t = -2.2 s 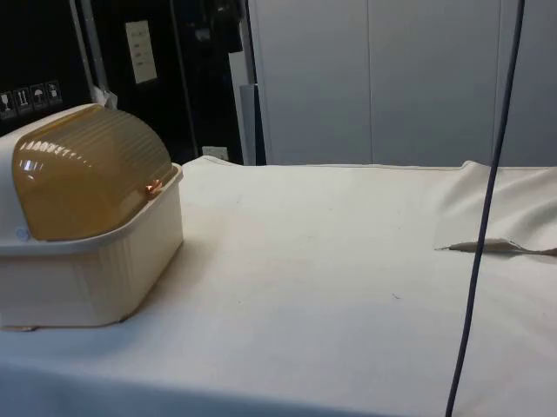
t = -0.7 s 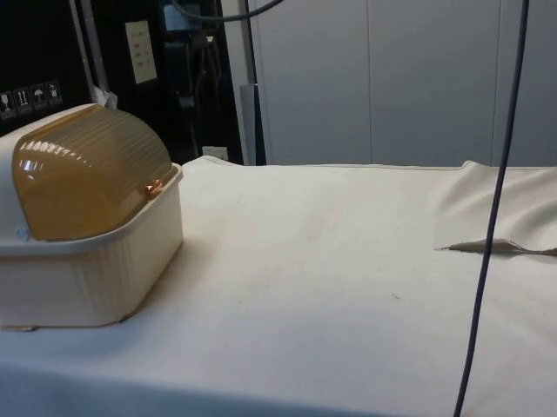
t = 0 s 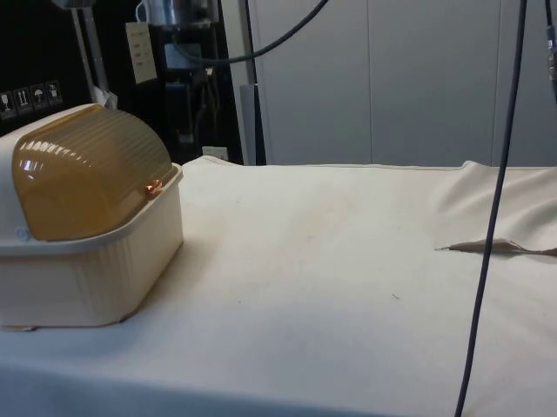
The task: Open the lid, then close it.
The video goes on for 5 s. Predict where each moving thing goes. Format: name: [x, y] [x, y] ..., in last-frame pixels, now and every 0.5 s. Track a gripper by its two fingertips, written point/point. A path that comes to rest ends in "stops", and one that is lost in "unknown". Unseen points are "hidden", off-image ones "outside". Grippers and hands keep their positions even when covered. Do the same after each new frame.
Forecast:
translucent amber lid: [89, 172] [89, 172] [89, 172] [89, 172] [89, 172] [89, 172] [89, 172] [85, 171] [76, 166] [66, 160] [63, 156]
black robot gripper: [185, 159]/[207, 141] [178, 175]/[201, 156] [174, 183]/[196, 164] [176, 185]/[197, 167] [176, 187]/[191, 174] [173, 189]/[183, 180] [169, 191]/[175, 186] [161, 191]/[166, 188] [151, 181]/[156, 177] [139, 164]/[144, 161] [122, 149]/[127, 146]

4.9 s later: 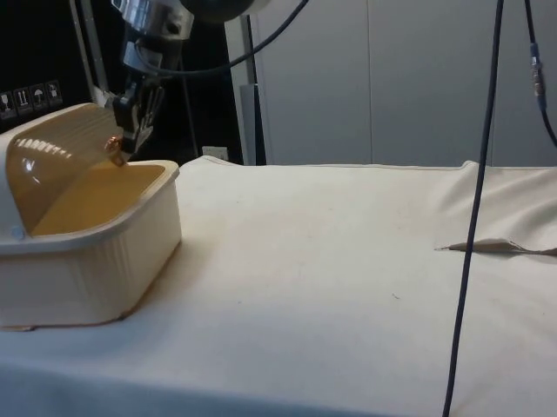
black robot gripper: [126, 152]/[131, 149] [106, 137]/[111, 135] [86, 125]/[91, 123] [72, 109]/[77, 106] [61, 94]/[66, 92] [50, 81]/[56, 79] [40, 67]/[45, 65] [29, 64]/[35, 63] [19, 69]/[24, 67] [12, 74]/[17, 72] [19, 83]/[24, 81]

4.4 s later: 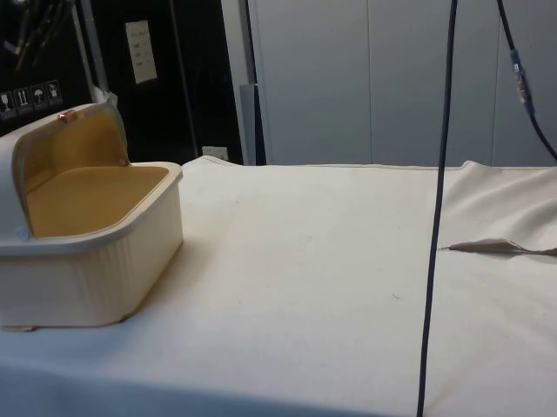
translucent amber lid: [54, 156] [54, 156] [54, 156] [54, 156] [54, 156] [54, 156] [56, 156] [58, 155] [63, 154] [69, 155] [76, 160]
black robot gripper: [10, 72]/[16, 70] [18, 81]/[23, 79] [25, 90]/[30, 88] [32, 99]/[37, 96] [39, 108]/[44, 105] [45, 114]/[50, 111] [52, 117]/[57, 114] [62, 120]/[67, 118] [80, 127]/[85, 124] [101, 134]/[106, 131] [121, 145]/[126, 142]

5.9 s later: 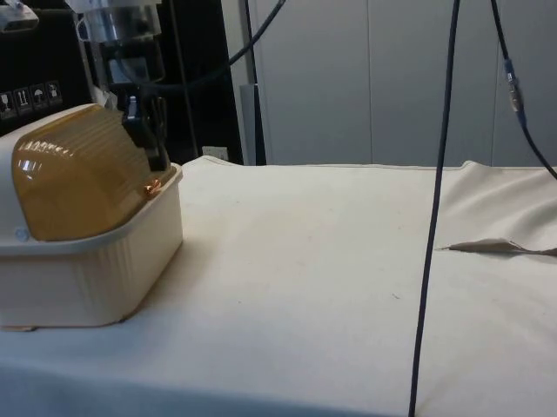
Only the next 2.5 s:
black robot gripper: [158, 170]/[163, 167] [182, 162]/[188, 158] [205, 153]/[210, 149] [216, 149]/[220, 146] [214, 151]/[226, 142] [209, 152]/[229, 135]

